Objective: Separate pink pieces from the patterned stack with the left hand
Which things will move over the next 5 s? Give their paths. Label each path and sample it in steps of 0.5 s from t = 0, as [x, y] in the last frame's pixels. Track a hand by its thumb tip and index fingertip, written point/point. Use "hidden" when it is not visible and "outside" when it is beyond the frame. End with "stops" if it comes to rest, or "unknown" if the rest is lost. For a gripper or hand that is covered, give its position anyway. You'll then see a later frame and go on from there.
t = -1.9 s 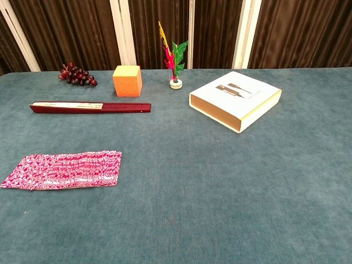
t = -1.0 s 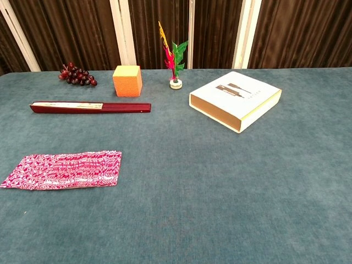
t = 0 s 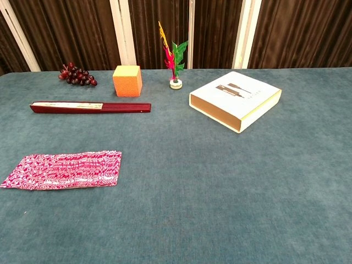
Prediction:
pink patterned card: [25, 172] [25, 172] [25, 172] [25, 172] [25, 172] [24, 172] [20, 173] [18, 173] [18, 173] [16, 173] [12, 172]
left robot hand: outside outside [0, 173]/[13, 152] [0, 181]/[21, 161] [0, 184]/[23, 166] [0, 185]/[22, 168] [0, 187]/[14, 170] [0, 184]/[12, 166] [0, 183]/[18, 164] [0, 185]/[18, 168] [0, 185]/[15, 168]

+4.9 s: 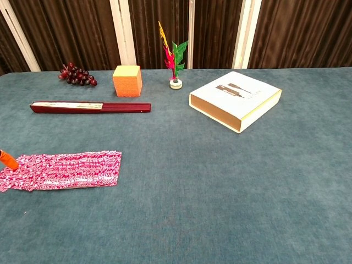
pink patterned card: [13, 173] [8, 168] [3, 164] stops
pink patterned card: [26, 171] [26, 171] [26, 171] [26, 171] [26, 171] [26, 171] [26, 172] [23, 174] [18, 177] [11, 185] [5, 196]
pink patterned card: [31, 172] [31, 172] [31, 172] [31, 172] [31, 172] [31, 172] [31, 172] [29, 173] [27, 174] [25, 176] [24, 176]
left robot hand: [0, 185]/[15, 168] outside outside [0, 175]/[12, 156] [1, 175]/[34, 161] [3, 180]/[34, 167] [2, 183]/[34, 168] [1, 186]/[30, 171] [0, 190]/[25, 175] [0, 198]/[20, 183] [0, 210]/[12, 195]

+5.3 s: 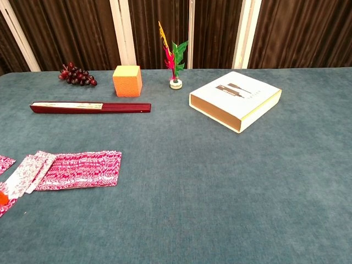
pink patterned card: [2, 201] [1, 209] stops
pink patterned card: [24, 176] [23, 176] [23, 177] [23, 177] [23, 177] [23, 177] [23, 176] [22, 175] [18, 170] [18, 163] [21, 160]
left robot hand: [0, 217]/[5, 202] outside outside outside outside [0, 179]/[19, 162] [0, 181]/[27, 168] [0, 180]/[27, 172] [0, 174]/[23, 167] [0, 164]/[21, 154] [0, 157]/[24, 145]

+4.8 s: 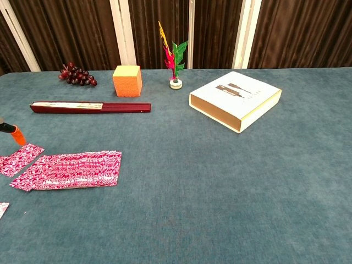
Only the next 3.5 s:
pink patterned card: [21, 160] [21, 160] [21, 160] [15, 162] [18, 150] [27, 131] stops
left robot hand: [0, 157]/[23, 144] [0, 158]/[25, 146] [3, 162]/[26, 156] [7, 156]/[21, 157] [6, 149]/[18, 149] [0, 142]/[17, 133] [0, 142]/[23, 132] outside

